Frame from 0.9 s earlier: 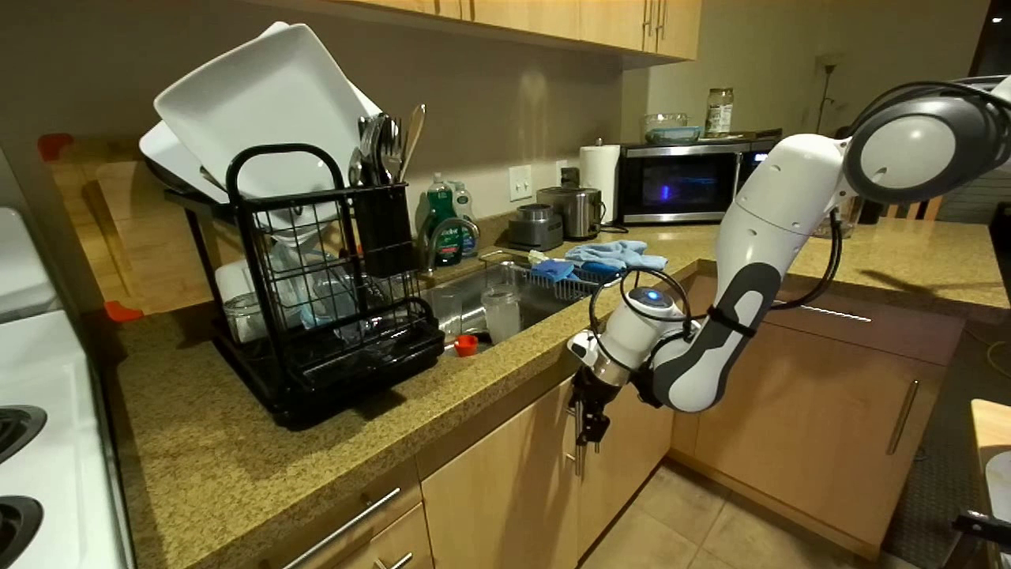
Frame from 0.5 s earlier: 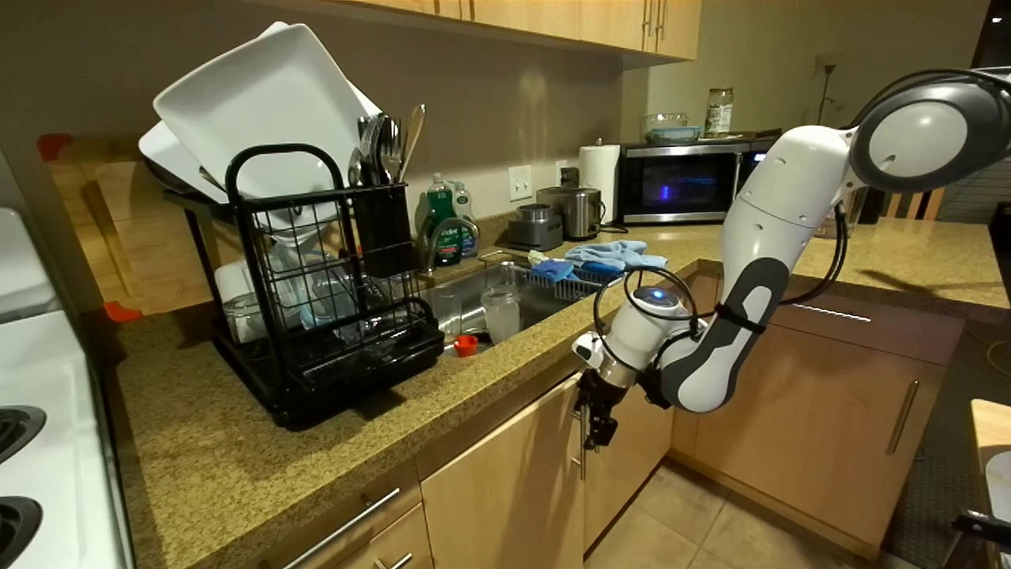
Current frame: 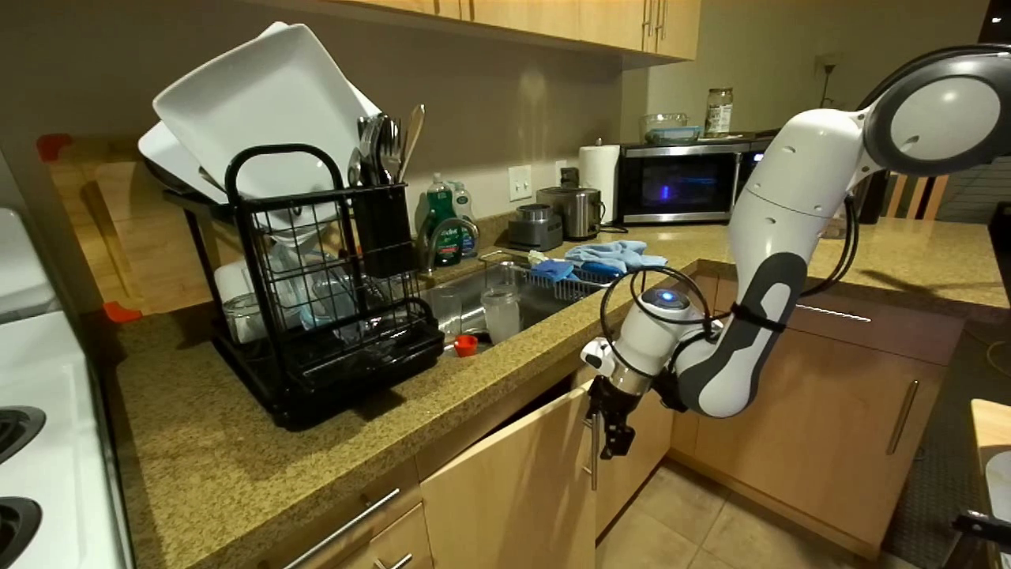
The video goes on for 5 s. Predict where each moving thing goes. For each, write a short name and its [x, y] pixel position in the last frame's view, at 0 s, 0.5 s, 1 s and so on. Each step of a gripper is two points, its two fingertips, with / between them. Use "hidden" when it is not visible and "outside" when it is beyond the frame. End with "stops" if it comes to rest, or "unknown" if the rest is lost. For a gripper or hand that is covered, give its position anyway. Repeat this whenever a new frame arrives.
light wooden cabinet door: [518, 518] [521, 521] [523, 523] [520, 526] [512, 533] [503, 541] [495, 548] [496, 552] stops
gripper: [591, 419]/[604, 455] [599, 424]/[613, 461] [602, 427]/[616, 465] [602, 434]/[618, 472] [597, 443]/[613, 484] [590, 464]/[608, 511] [593, 485]/[616, 537] [600, 500]/[627, 556] [603, 514]/outside [608, 533]/outside [619, 557]/outside

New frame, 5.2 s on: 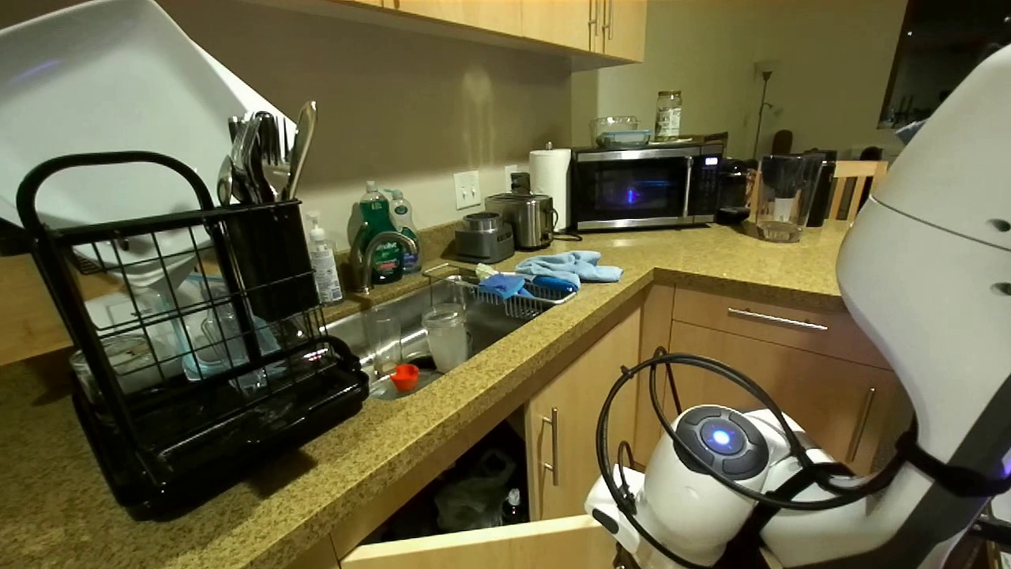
light wooden cabinet door: [498, 558] [478, 561] [426, 562] [384, 563] [361, 563] [354, 563] stops
gripper: [623, 567]/outside outside outside outside outside outside outside [585, 472]/[559, 538] [604, 438]/[579, 480] [616, 421]/[594, 452] [626, 439]/[616, 472]

